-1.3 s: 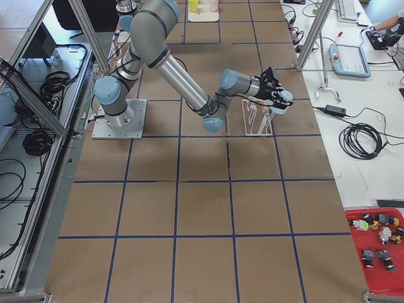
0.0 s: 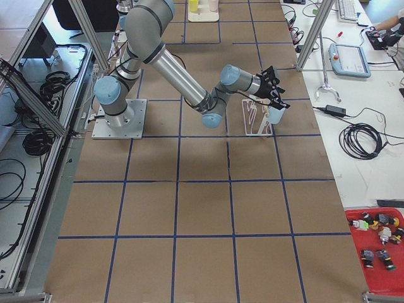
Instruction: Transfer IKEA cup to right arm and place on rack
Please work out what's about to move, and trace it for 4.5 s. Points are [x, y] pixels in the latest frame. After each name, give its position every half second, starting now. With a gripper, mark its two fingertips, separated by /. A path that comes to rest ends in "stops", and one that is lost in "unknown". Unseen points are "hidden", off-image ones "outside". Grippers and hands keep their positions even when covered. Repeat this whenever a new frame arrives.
robot's right gripper: [285, 92]/[290, 106] [280, 80]/[284, 95] [260, 62]/[263, 78] [231, 51]/[232, 65] [218, 45]/[219, 58] [215, 43]/[216, 56] [217, 40]/[218, 53] [221, 37]/[221, 49] [219, 37]/[219, 50] [217, 38]/[218, 50]

